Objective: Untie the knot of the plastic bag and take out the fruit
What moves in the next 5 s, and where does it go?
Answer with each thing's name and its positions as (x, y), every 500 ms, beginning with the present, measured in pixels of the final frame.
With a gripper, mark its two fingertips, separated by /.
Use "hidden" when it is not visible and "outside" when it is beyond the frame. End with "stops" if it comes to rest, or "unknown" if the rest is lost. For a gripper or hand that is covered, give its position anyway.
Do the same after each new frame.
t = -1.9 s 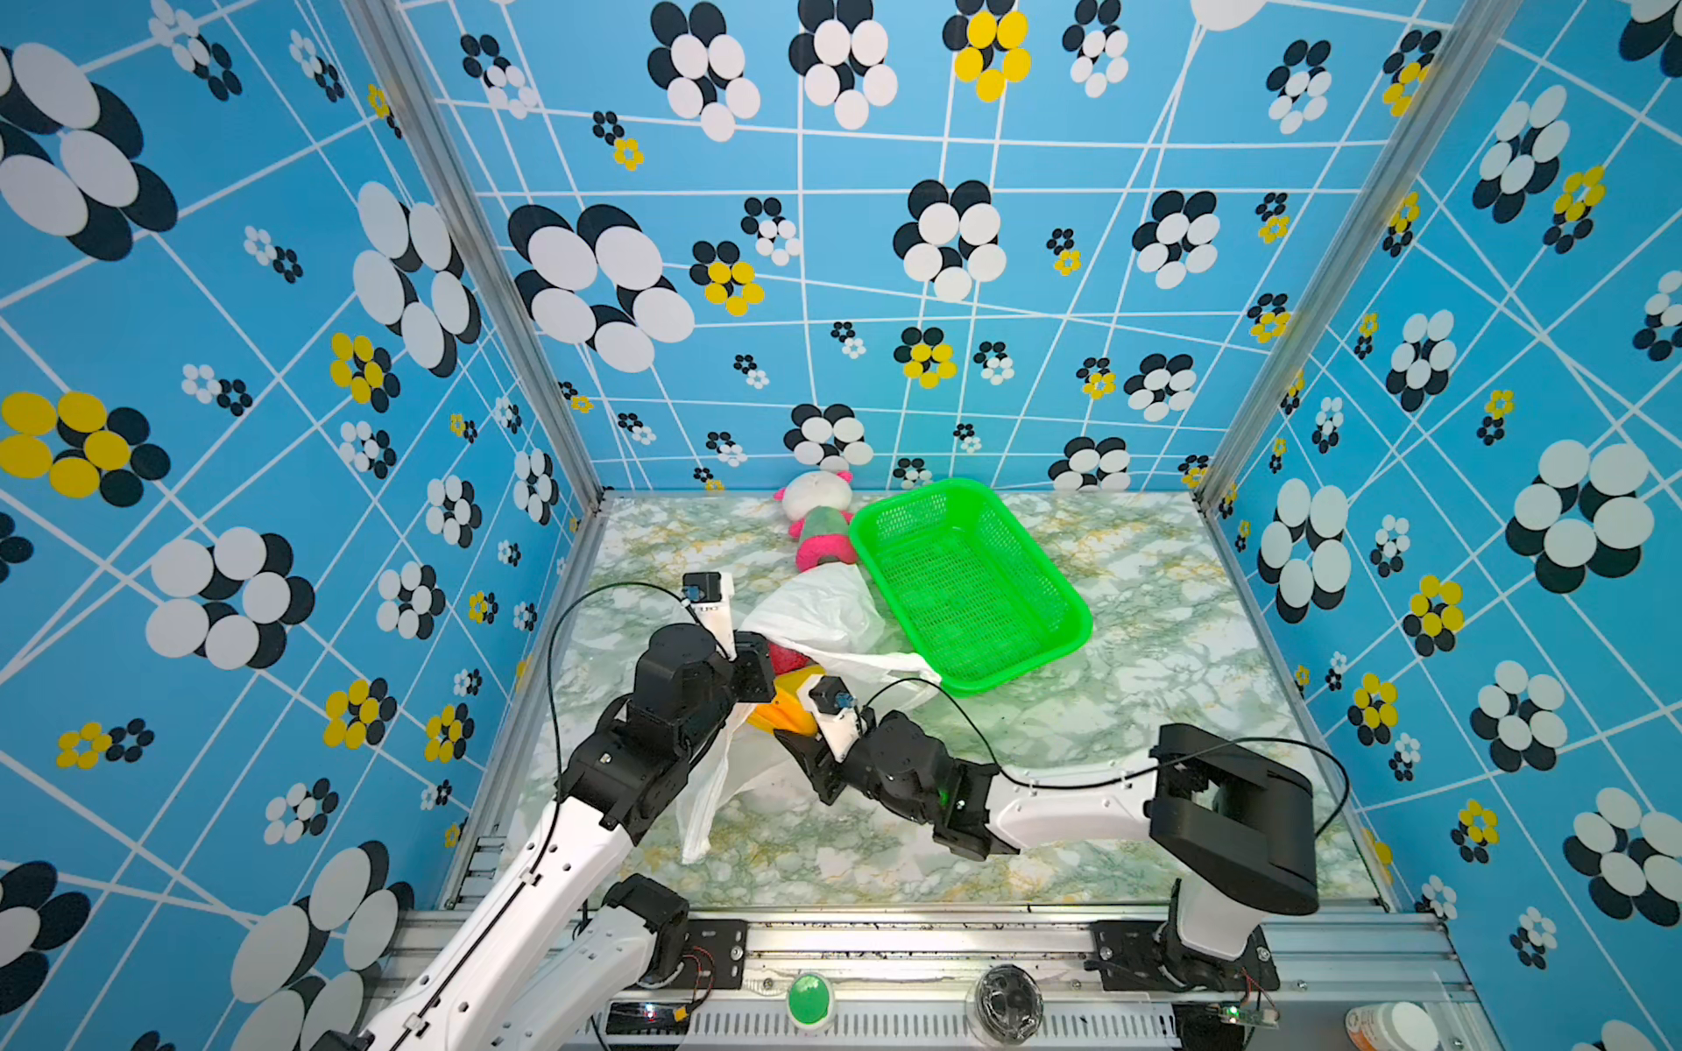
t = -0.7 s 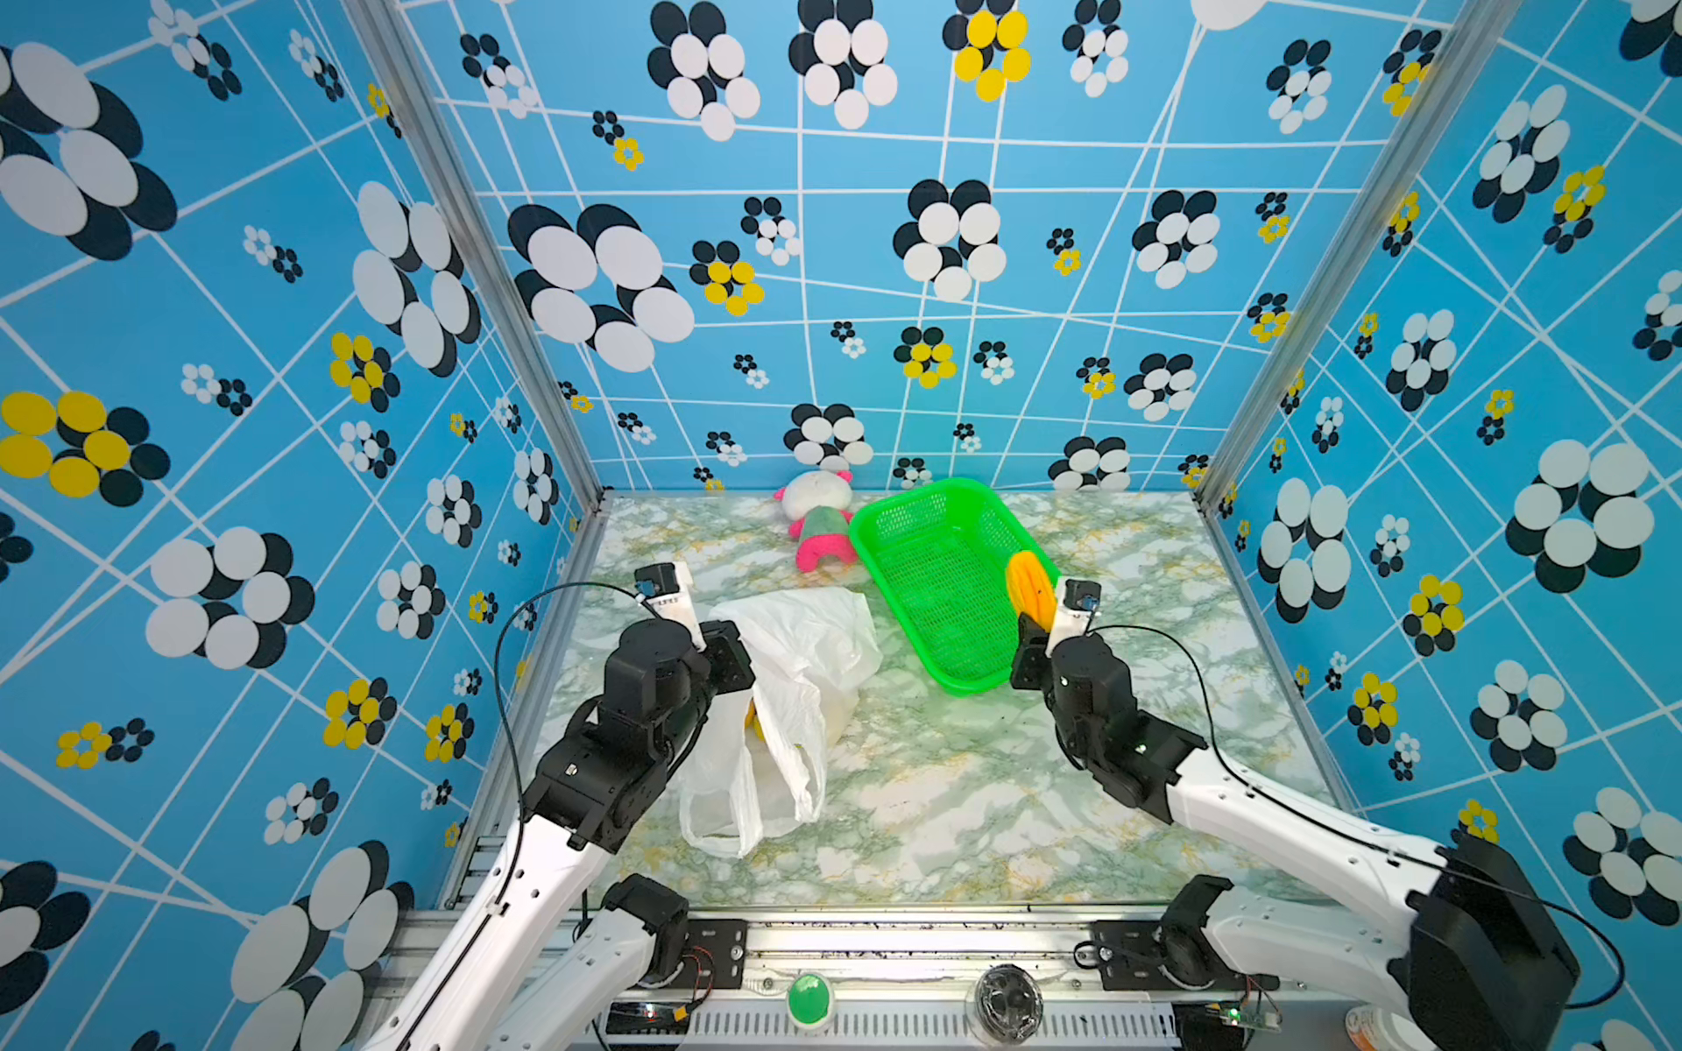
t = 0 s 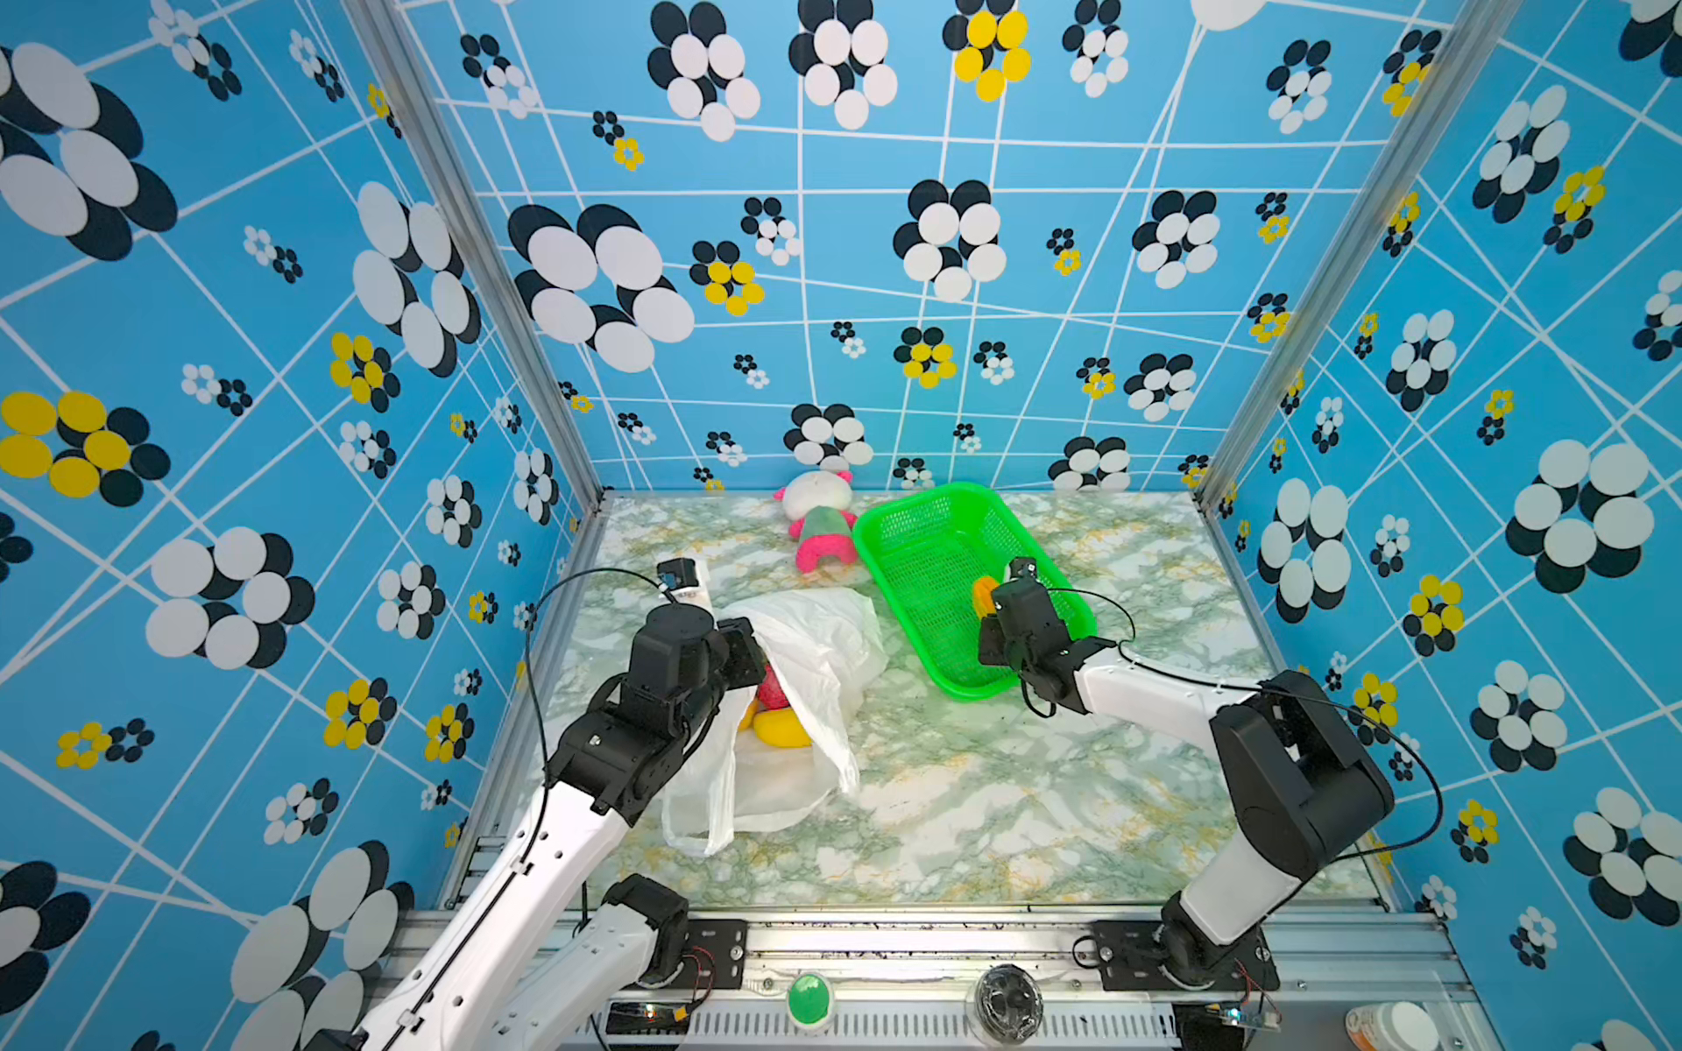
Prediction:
white plastic bag: (778, 704) (778, 704) (776, 704) (775, 704) (775, 704) (775, 704) (773, 703) (771, 702) (769, 702) (766, 702) (747, 692)
orange oblong papaya: (988, 607) (1014, 615) hidden hidden hidden (1017, 625) stops
robot's left gripper: (747, 621)/(747, 621) (745, 622)/(745, 622) (744, 622)/(745, 622) (742, 621)/(743, 621) (742, 621)/(742, 621) (740, 625)/(740, 624) (736, 624)/(736, 624) (731, 626)/(731, 626) (728, 625)/(728, 625) (721, 626)/(721, 626) (698, 629)/(698, 629)
robot's right gripper: (989, 626)/(1008, 627) (1011, 632)/(1036, 635) (1007, 632)/(1035, 635) (992, 634)/(1044, 639) (1020, 605)/(1081, 626) (991, 620)/(1040, 623) (837, 712)/(863, 689) (751, 774)/(778, 752) (712, 865)/(753, 816) (750, 793)/(777, 775) (789, 685)/(821, 679)

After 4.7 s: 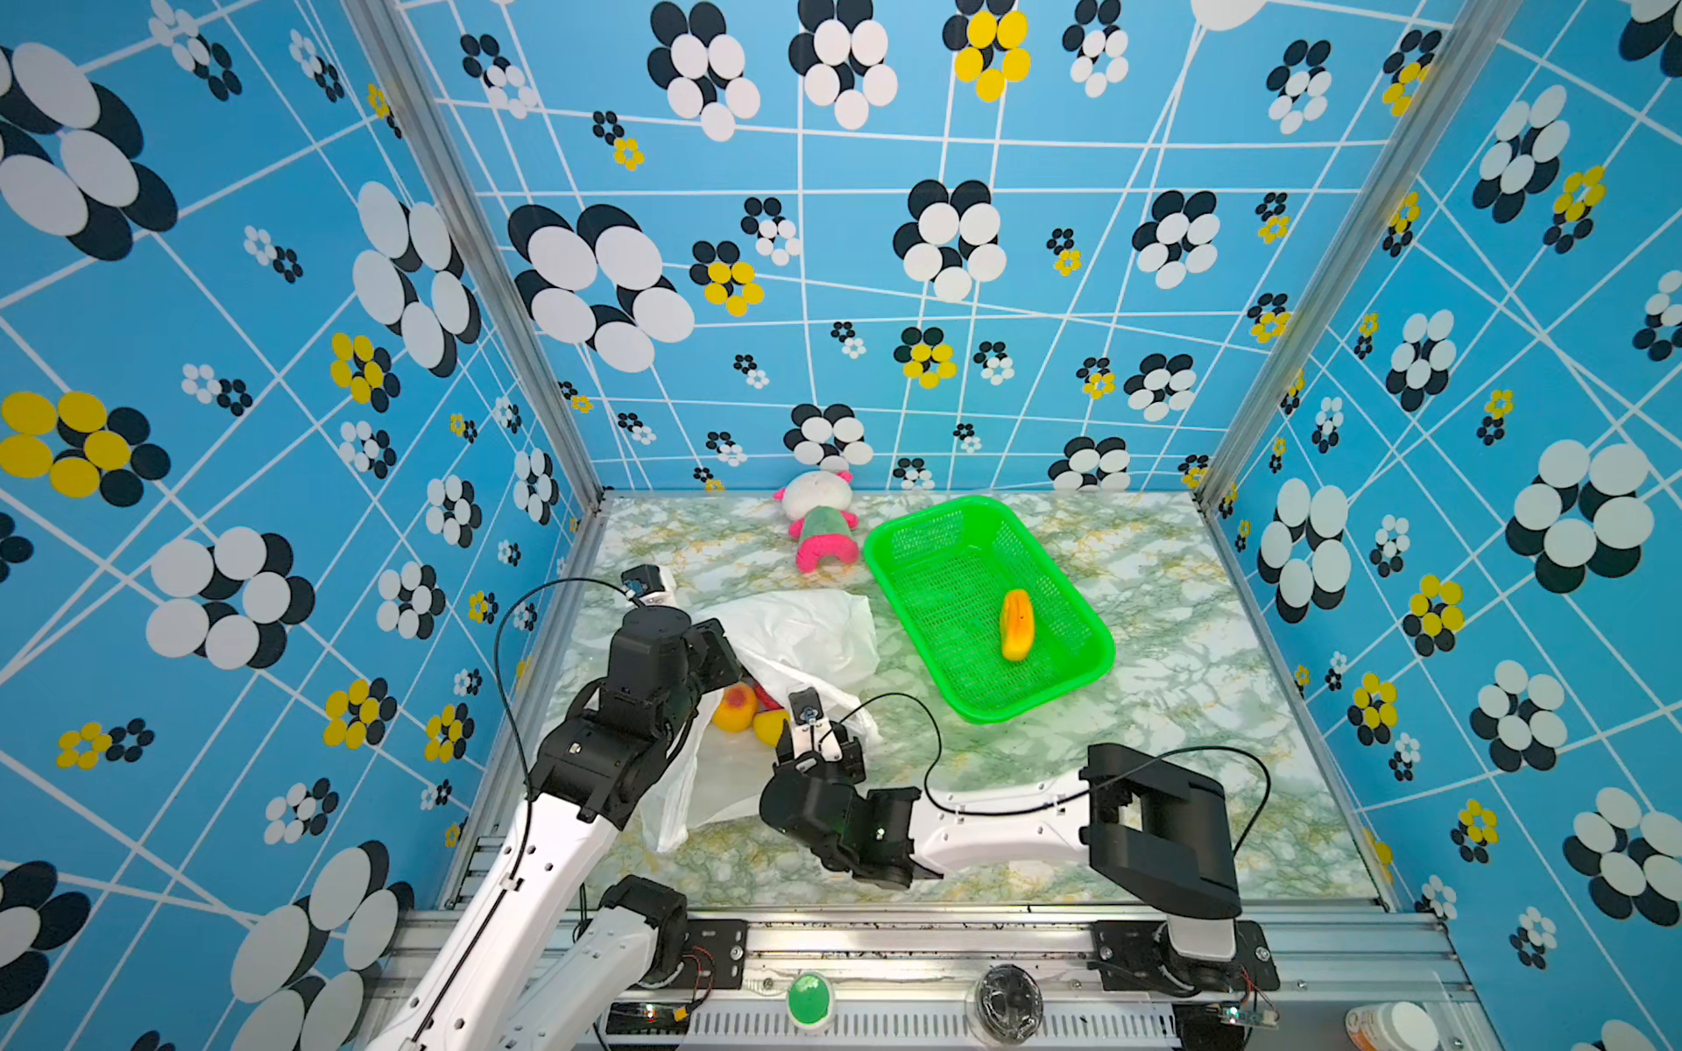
white plastic bag: (762, 704) (733, 681) (745, 683) (746, 683) (746, 681) (743, 683) (736, 685) (734, 685) (738, 690) stops
yellow oblong mango: (781, 728) hidden (773, 691) (764, 691) hidden hidden (768, 668) (765, 656) (771, 672) hidden hidden
red round fruit: (765, 691) (744, 673) (734, 673) (736, 670) (736, 665) (740, 668) (742, 675) (739, 677) (746, 674) stops
robot's right gripper: (786, 723)/(815, 714) (773, 652)/(809, 647) (823, 688)/(860, 686) (750, 700)/(813, 695) (763, 678)/(821, 686) (778, 687)/(797, 688) (763, 693)/(781, 692) (746, 675)/(764, 673) (751, 690)/(789, 688) (750, 683)/(803, 678) (762, 682)/(788, 679)

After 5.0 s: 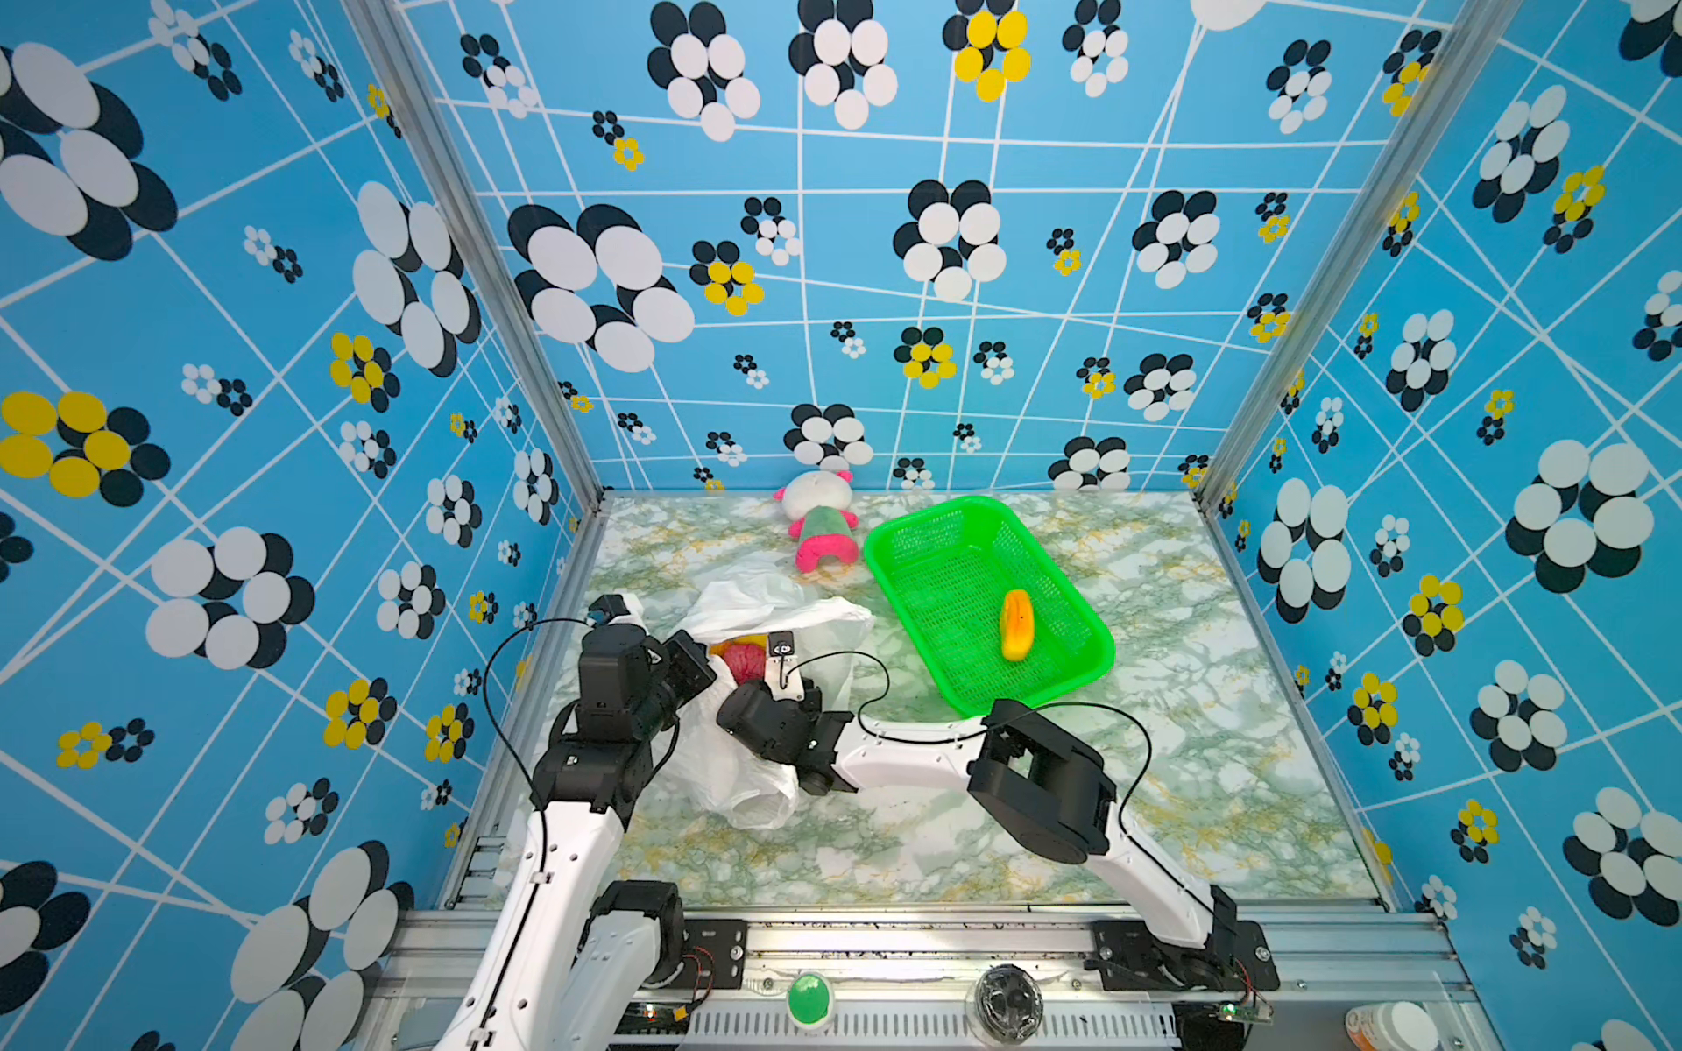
yellow oblong mango: hidden hidden (781, 683) hidden (771, 685) (792, 687) (854, 683) (916, 679) (955, 665) (980, 644) (981, 639)
robot's right gripper: (759, 681)/(789, 679) (785, 690)/(792, 689) (774, 680)/(791, 678) (781, 683)/(830, 682) (768, 690)/(811, 690) (787, 700)/(803, 700) (788, 683)/(806, 681) (872, 649)/(891, 647) (1011, 594)/(1029, 599) (1007, 589)/(1023, 594) (981, 597)/(1017, 608)

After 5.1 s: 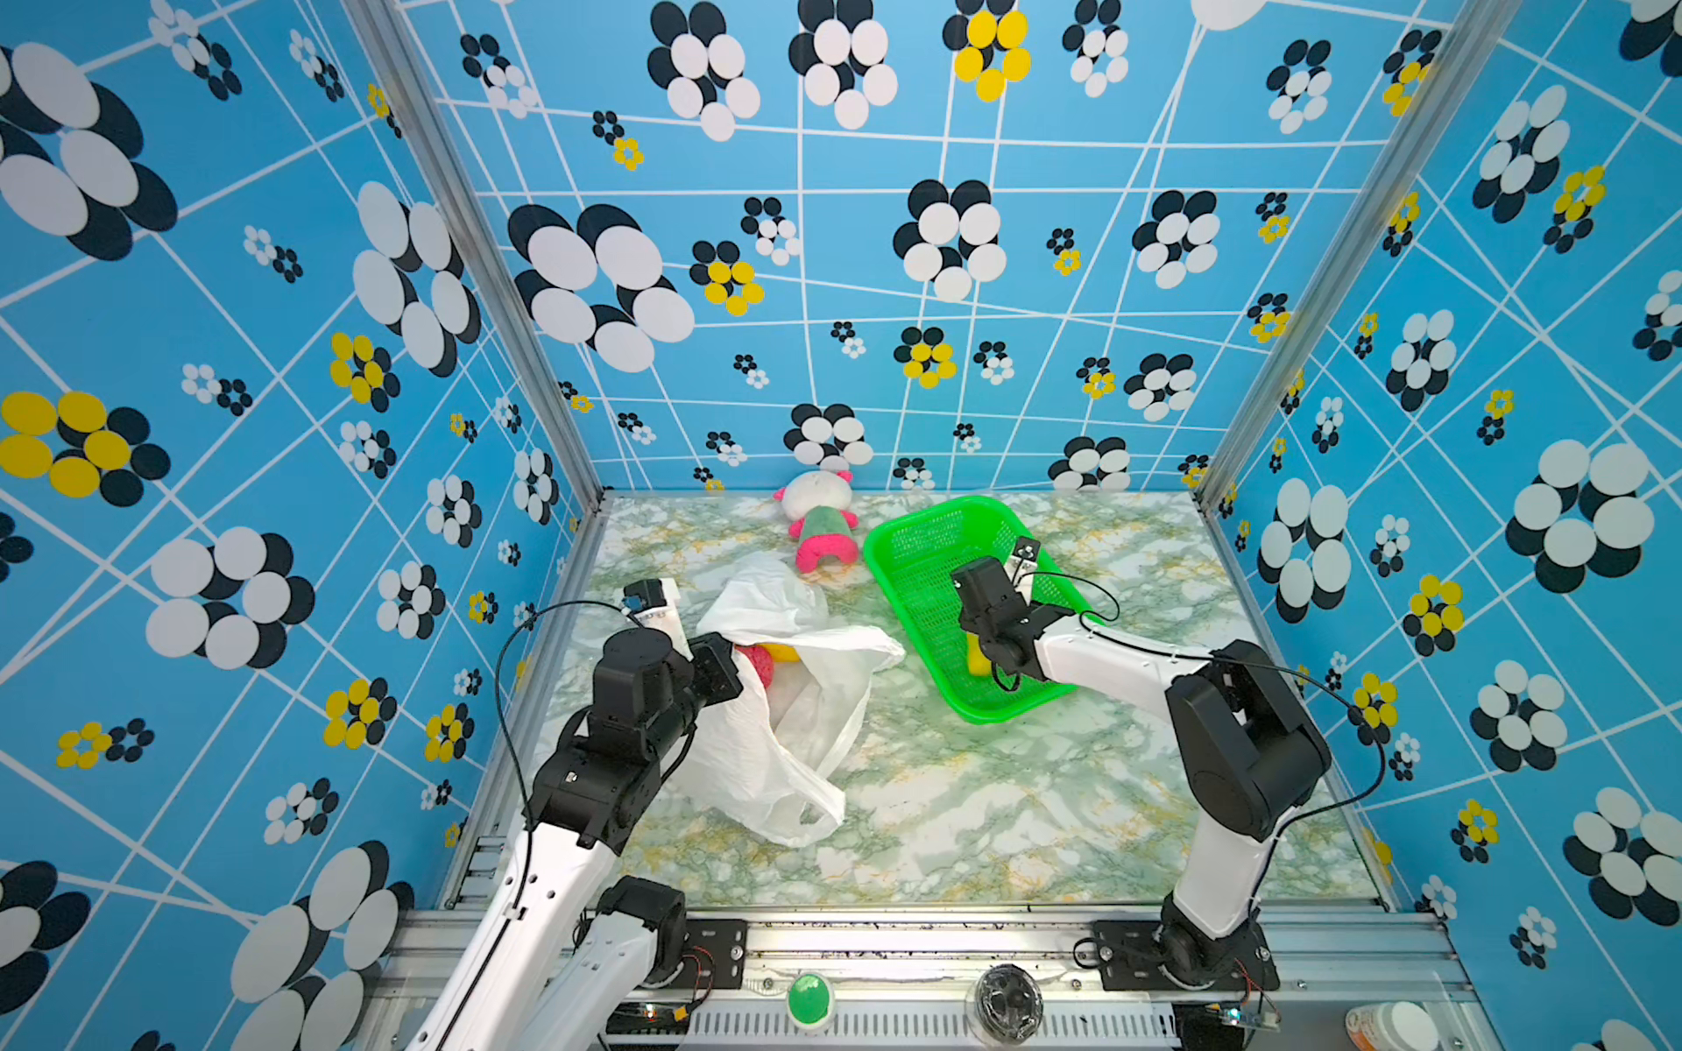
white plastic bag: (775, 699) (775, 699) (774, 699) (771, 698) (766, 688) (793, 657) (846, 630) (837, 643) (828, 656) stops
red round fruit: (752, 667) (754, 673) (754, 673) (754, 673) (761, 673) (804, 673) (862, 674) stops
small yellow fruit: hidden hidden hidden hidden hidden hidden (822, 627) (805, 640) (787, 653) stops
robot's left gripper: (730, 634)/(730, 634) (721, 633)/(721, 633) (716, 633)/(716, 633) (715, 633)/(715, 633) (711, 629)/(711, 629) (759, 550)/(759, 550) (777, 573)/(777, 572) (753, 599)/(753, 599) stops
robot's right gripper: (981, 596)/(1021, 609) (997, 599)/(1034, 608) (884, 678)/(907, 655) (798, 745)/(807, 722) (761, 726)/(780, 700) (766, 669)/(801, 655) (801, 667)/(851, 657) (809, 667)/(862, 661) (796, 666)/(853, 664) (806, 707)/(856, 698) (806, 703)/(839, 693)

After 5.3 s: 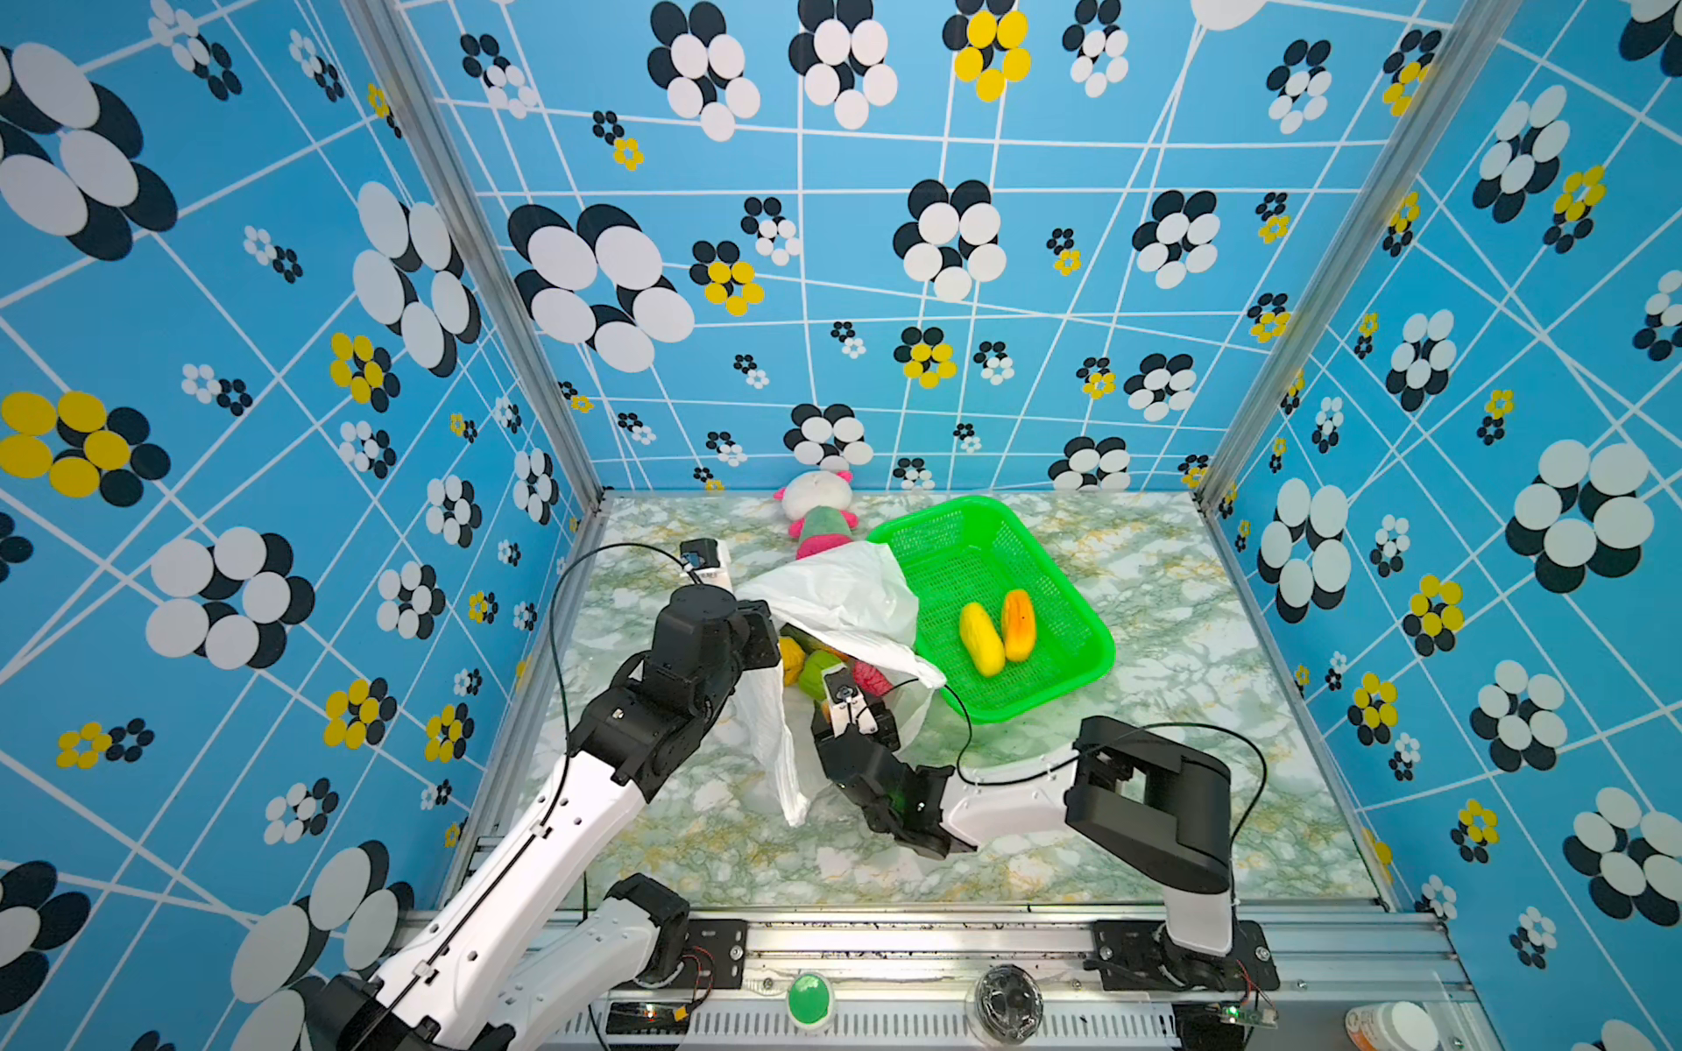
orange-red peach: (838, 696) (851, 730) (1043, 657) (1048, 642) hidden hidden (1049, 665) stops
robot's right gripper: (818, 703)/(852, 689) (823, 725)/(864, 699) (1013, 637)/(1057, 631) (1029, 605)/(1067, 609) (1051, 626)/(1086, 636) (1037, 623)/(1072, 634) (1029, 615)/(1076, 630) (1071, 622)/(1117, 634) (1085, 647)/(1118, 638) (937, 699)/(965, 666) (839, 748)/(865, 703)

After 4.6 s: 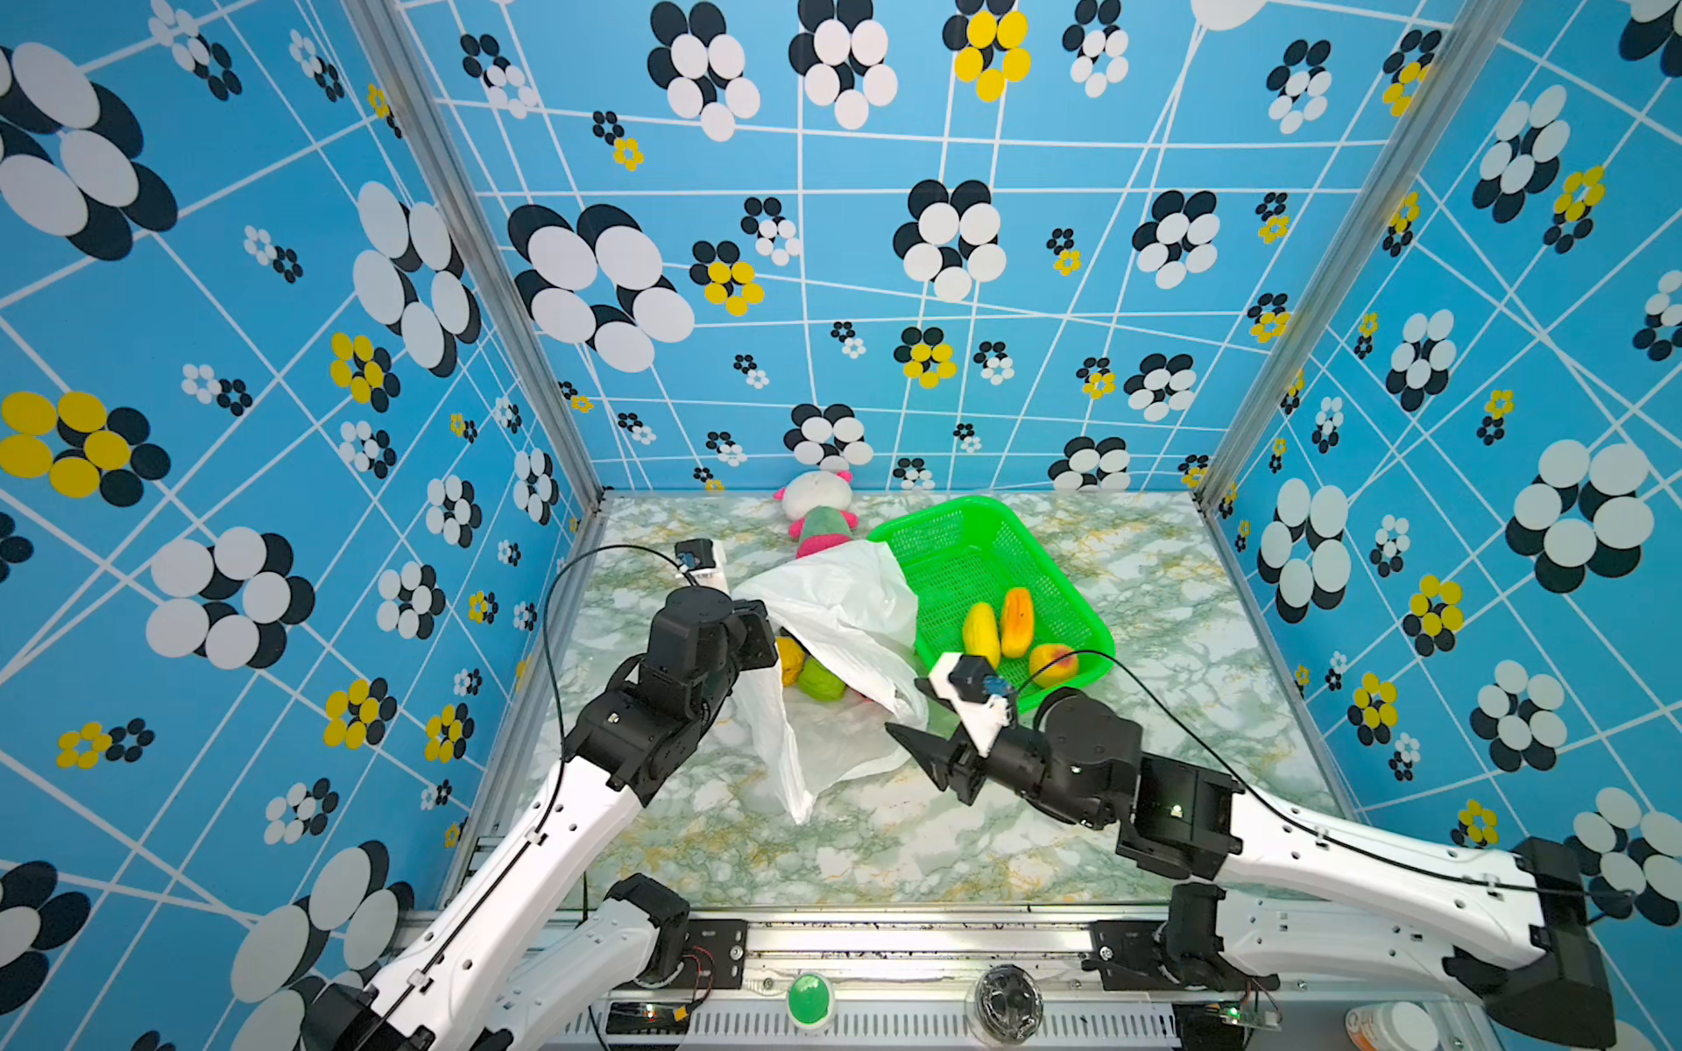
robot's right gripper: (889, 725)/(916, 685) (835, 747)/(860, 702) (826, 723)/(856, 676) (801, 714)/(835, 669) (799, 699)/(835, 659) (801, 703)/(836, 668) (826, 686)/(860, 656) (814, 735)/(819, 725) (837, 740)/(853, 711) (846, 764)/(848, 758) (812, 753)/(819, 732)

